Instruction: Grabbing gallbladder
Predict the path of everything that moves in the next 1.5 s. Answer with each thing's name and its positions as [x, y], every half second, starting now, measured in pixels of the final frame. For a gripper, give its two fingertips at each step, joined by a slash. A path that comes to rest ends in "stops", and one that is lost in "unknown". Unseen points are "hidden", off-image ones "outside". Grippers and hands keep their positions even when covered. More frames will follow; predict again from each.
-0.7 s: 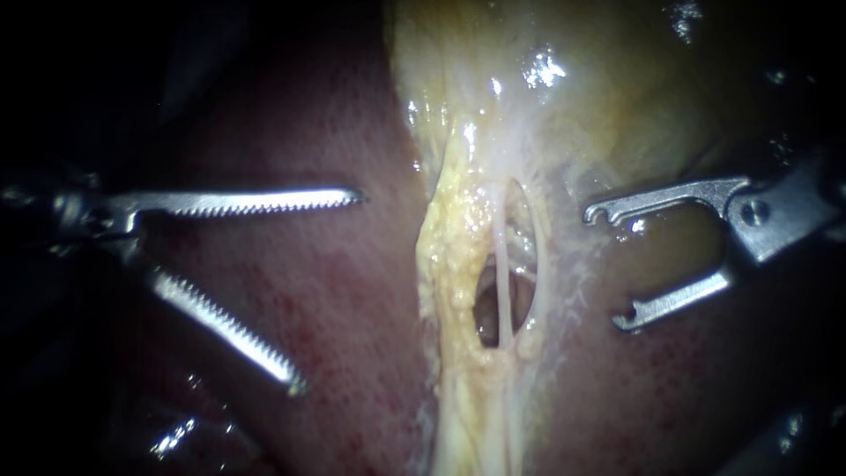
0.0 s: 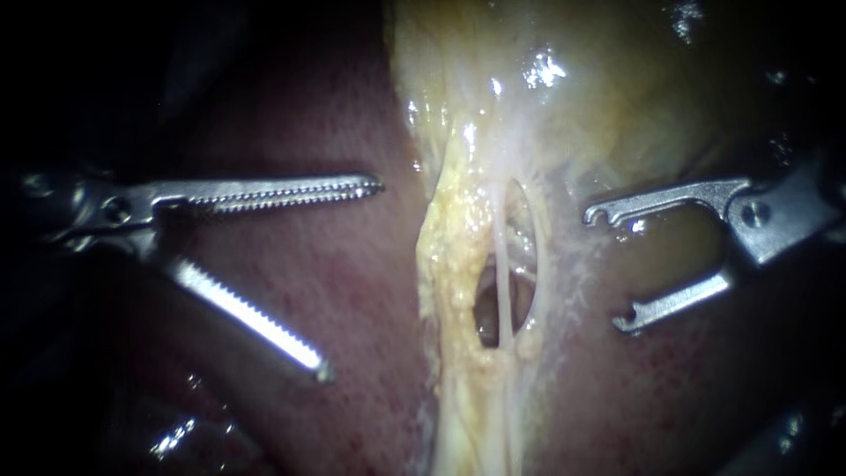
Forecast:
left gripper: [381, 186]/[329, 377] [427, 173]/[395, 345] [448, 178]/[437, 301] [454, 195]/[448, 246]

